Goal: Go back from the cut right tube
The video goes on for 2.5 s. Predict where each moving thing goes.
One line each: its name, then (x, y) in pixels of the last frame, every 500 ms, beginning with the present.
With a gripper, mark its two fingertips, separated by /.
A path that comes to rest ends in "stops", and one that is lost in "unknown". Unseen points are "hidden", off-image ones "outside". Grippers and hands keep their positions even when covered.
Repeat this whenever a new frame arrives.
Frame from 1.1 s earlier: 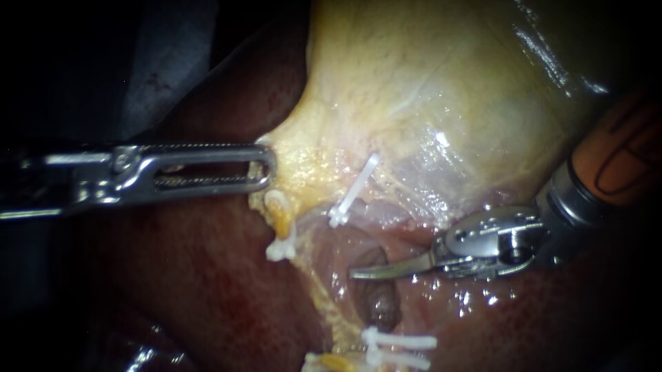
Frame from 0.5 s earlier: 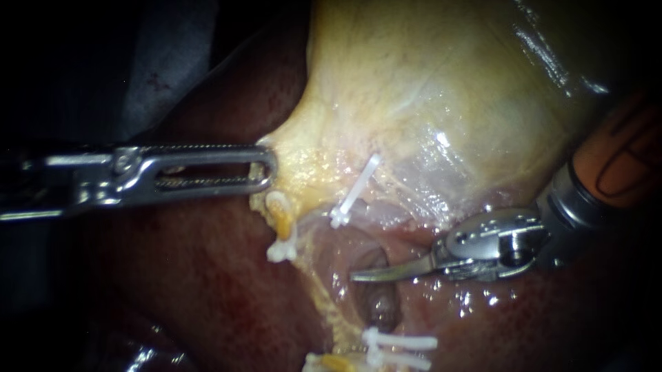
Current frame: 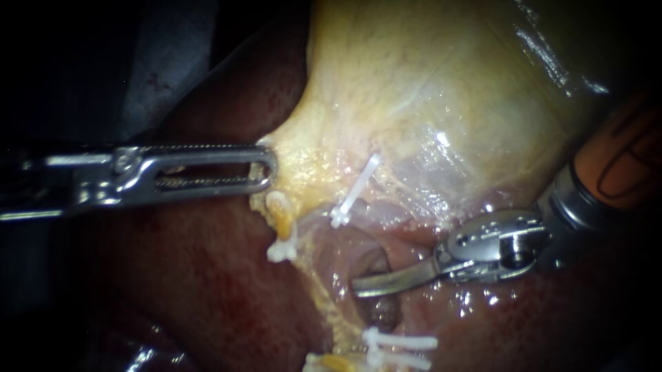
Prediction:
yellow gallbladder: (434, 105) (434, 105) (434, 105) (439, 106) (446, 108) (452, 109)
left gripper: (273, 162)/(276, 173) (273, 162)/(276, 173) (273, 162)/(276, 173) (293, 174)/(297, 184) (319, 189)/(323, 199) (344, 204)/(349, 213)
right gripper: (352, 283)/(357, 295) (357, 271)/(366, 307) (430, 224)/(445, 266) (451, 204)/(469, 250) (459, 190)/(478, 238) (467, 175)/(487, 227)

